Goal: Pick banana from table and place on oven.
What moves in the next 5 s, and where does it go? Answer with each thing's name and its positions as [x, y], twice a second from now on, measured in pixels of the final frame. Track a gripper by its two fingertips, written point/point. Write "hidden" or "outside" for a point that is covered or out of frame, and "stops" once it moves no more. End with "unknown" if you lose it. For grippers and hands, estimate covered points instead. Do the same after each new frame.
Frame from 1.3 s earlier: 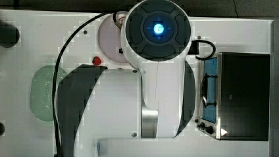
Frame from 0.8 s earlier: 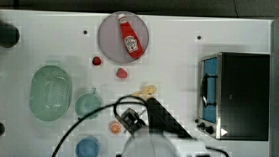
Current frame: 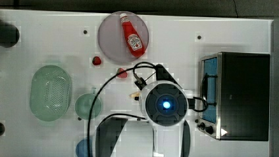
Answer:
yellow peeled banana: [146, 93] hidden hidden [145, 93] [144, 92] [143, 91] [144, 86] [155, 82] [180, 84] [225, 92] hidden
gripper: [160, 107]/[144, 88] [153, 105]/[139, 90] [151, 97]/[138, 83] [150, 102]/[139, 89] [147, 94]/[141, 87] [146, 95]/[141, 90] [151, 91]/[145, 83] [164, 83]/[155, 73] [189, 87]/[182, 78] [242, 96]/[235, 88] [257, 103]/[249, 96]

